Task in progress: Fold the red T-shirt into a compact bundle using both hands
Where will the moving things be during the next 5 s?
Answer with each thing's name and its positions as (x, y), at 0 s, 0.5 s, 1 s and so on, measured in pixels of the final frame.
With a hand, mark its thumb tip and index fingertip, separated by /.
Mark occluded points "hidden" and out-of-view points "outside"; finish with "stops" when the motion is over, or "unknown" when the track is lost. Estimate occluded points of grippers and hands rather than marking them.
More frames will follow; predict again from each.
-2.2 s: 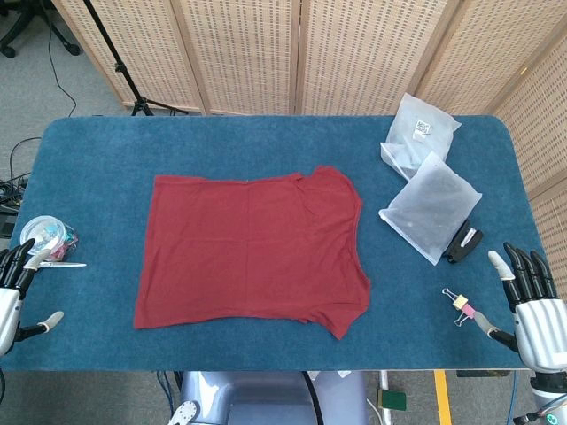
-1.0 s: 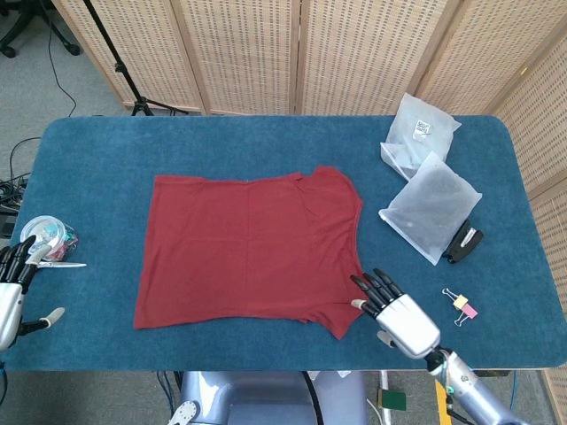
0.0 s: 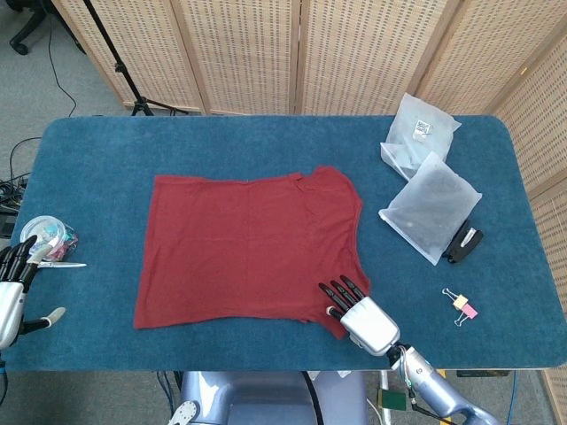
left robot hand: (64, 309)/(51, 246) (65, 309)/(52, 246) (69, 311)/(60, 247) (85, 321)/(84, 261) (105, 327)/(110, 277) (131, 330)/(140, 295) (145, 331)/(155, 301) (147, 330)/(154, 306) (146, 328)/(152, 308) (144, 321)/(150, 307) (141, 312)/(147, 313)
right robot hand: (350, 335)/(329, 312) (336, 328)/(321, 312) (337, 328)/(324, 314) (336, 328)/(323, 315) (335, 329)/(323, 316) (334, 330)/(324, 320) (333, 330)/(325, 322) (333, 330)/(326, 322) (334, 330)/(327, 322) stops

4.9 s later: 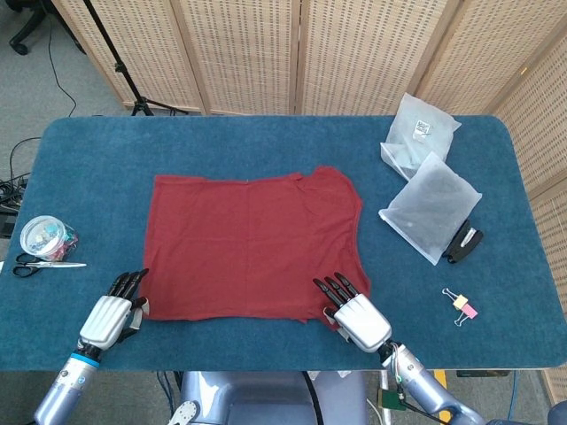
red T-shirt: (254, 249) (254, 249) (253, 253) (252, 272) (252, 296) (256, 313) (258, 319) (258, 303) (257, 286) (256, 279) (255, 274)
left robot hand: (141, 312)/(147, 313) (140, 313)/(146, 313) (138, 320)/(144, 321) (135, 334)/(140, 336) (132, 357)/(136, 359) (131, 374)/(135, 379) (132, 373)/(136, 378) (136, 330)/(141, 333) (143, 278)/(147, 280) (145, 249)/(148, 252) (145, 237)/(149, 240)
right robot hand: (338, 328)/(331, 321) (340, 329)/(333, 322) (340, 339)/(334, 332) (343, 366)/(335, 359) (347, 398)/(337, 392) (354, 418)/(345, 413) (358, 415)/(349, 412) (357, 364)/(350, 359) (349, 295)/(346, 289) (341, 259)/(339, 252) (335, 240)/(332, 234)

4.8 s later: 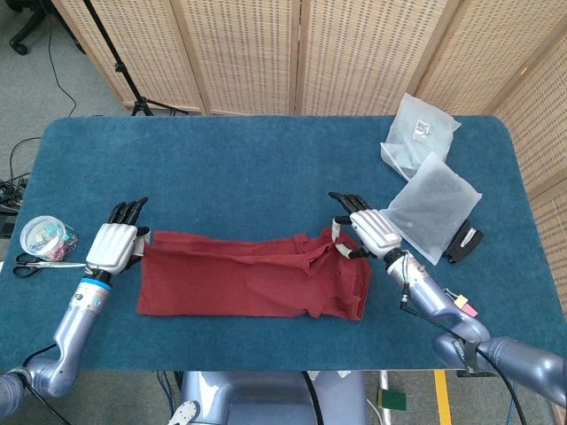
left robot hand: (144, 239)/(148, 242) (147, 234)/(150, 237) (150, 239)/(154, 218) (146, 247)/(151, 208) (137, 267)/(145, 219) (140, 266)/(149, 220) (150, 251)/(158, 217) (158, 249)/(165, 223) (159, 251)/(165, 228) (163, 253)/(168, 231) (162, 253)/(163, 240)
right robot hand: (337, 245)/(334, 239) (332, 233)/(330, 226) (340, 228)/(333, 193) (363, 234)/(353, 177) (404, 260)/(399, 198) (435, 285)/(438, 222) (446, 295)/(455, 233) stops

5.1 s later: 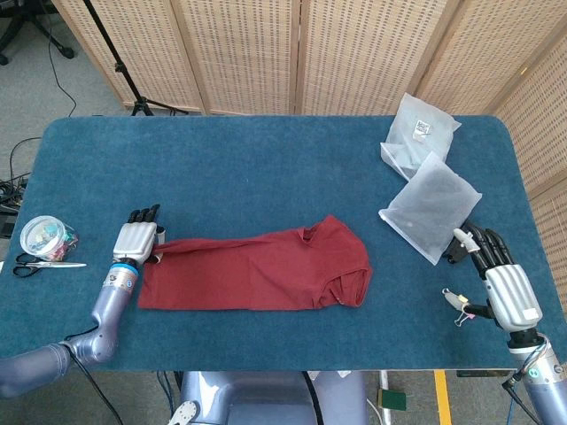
red T-shirt: (255, 270) (255, 270) (251, 267) (221, 257) (195, 249) (175, 243) (176, 243) (188, 244) (209, 247) (222, 248) (222, 248)
left robot hand: (161, 253)/(162, 242) (160, 251)/(161, 240) (150, 247)/(150, 236) (117, 232)/(117, 220) (84, 219)/(84, 206) (60, 210)/(58, 197) (67, 207)/(66, 195) (123, 211)/(124, 197) (177, 215)/(180, 203) (217, 223)/(221, 210) (237, 222)/(241, 205)

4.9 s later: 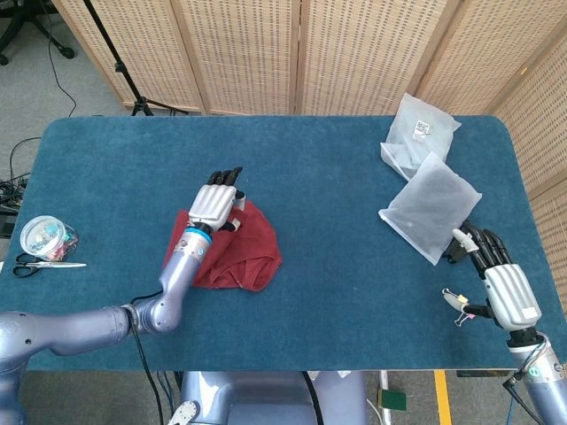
left robot hand: (237, 221)/(242, 209) (234, 226)/(239, 187) (217, 229)/(220, 183) (192, 228)/(194, 202) (195, 228)/(195, 209) (201, 228)/(202, 212) (203, 227)/(203, 215) (200, 226)/(201, 216) (206, 231)/(208, 223) (224, 247)/(226, 240) (241, 269)/(244, 264)
right robot hand: (445, 295)/(455, 231) (444, 296)/(452, 232) (441, 298)/(447, 234) (437, 301)/(441, 237) (438, 300)/(441, 235) (438, 299)/(442, 235) (439, 299)/(443, 235) (439, 299)/(443, 235) (439, 300)/(443, 235) stops

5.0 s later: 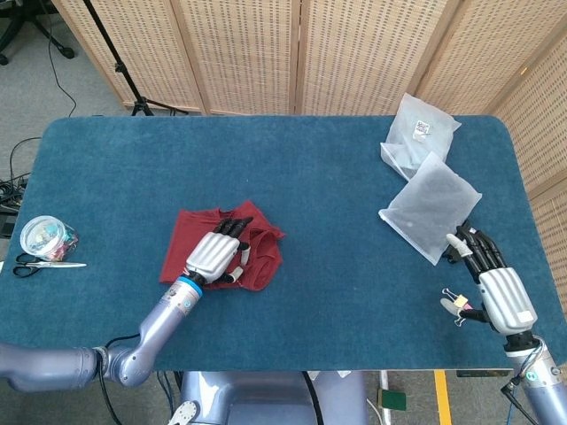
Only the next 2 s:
left robot hand: (241, 269)/(244, 264) (255, 282)/(258, 277) (257, 303)/(283, 252) (267, 292)/(291, 236) (167, 257)/(171, 196)

